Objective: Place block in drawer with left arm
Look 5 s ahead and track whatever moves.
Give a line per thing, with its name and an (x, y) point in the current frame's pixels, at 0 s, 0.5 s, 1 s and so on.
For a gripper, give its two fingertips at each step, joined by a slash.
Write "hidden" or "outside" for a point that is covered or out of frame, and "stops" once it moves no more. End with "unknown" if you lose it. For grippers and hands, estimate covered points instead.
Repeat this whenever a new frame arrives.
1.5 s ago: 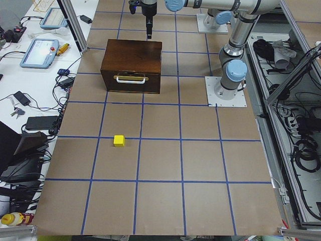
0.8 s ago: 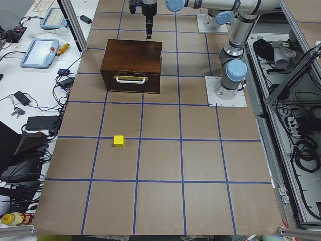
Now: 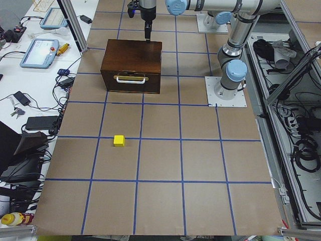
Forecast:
robot's left gripper: (148, 43)/(150, 33) (148, 64)/(149, 52) (154, 85)/(153, 71) (149, 96)/(148, 81) (139, 108)/(139, 94) (130, 101)/(131, 87) (127, 93)/(129, 79) (128, 95)/(129, 80) (128, 96)/(129, 82) (130, 101)/(130, 87) (132, 109)/(132, 95)

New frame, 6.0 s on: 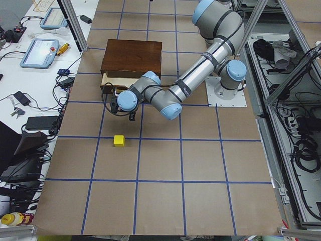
robot's left gripper: (133, 115)/(134, 100) (130, 123)/(131, 107) (123, 121)/(126, 105) (128, 91)/(130, 76) (136, 61)/(137, 48) (142, 46)/(144, 36) (143, 45)/(145, 35) (141, 58)/(144, 47) (136, 92)/(146, 80) (120, 114)/(136, 108) (114, 127)/(131, 124)

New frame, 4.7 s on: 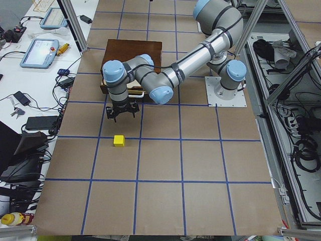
robot's left gripper: (117, 120)/(134, 116) (113, 129)/(130, 128) (112, 137)/(128, 136) (112, 140)/(128, 139) (112, 141)/(127, 140) (112, 143)/(127, 142) (113, 142)/(127, 141) (115, 142)/(125, 142) stops

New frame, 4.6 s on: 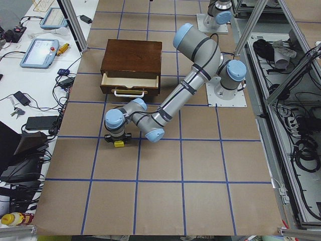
yellow block: (119, 142) (119, 139) (119, 136) (120, 115) (122, 90) (123, 78) (125, 76) (126, 77) (126, 79) stops
robot's left gripper: (115, 142)/(124, 142) (115, 142)/(124, 142) (115, 137)/(124, 137) (117, 116)/(126, 115) (118, 89)/(127, 89) (121, 77)/(130, 78) (123, 77)/(131, 78) (123, 78)/(132, 78) (120, 76)/(135, 77) (129, 63)/(145, 61) (141, 53)/(154, 46)

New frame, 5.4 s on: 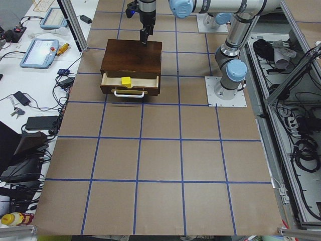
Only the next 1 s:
robot's left gripper: (145, 46)/(151, 36) (149, 37)/(150, 27) (150, 36)/(150, 26)

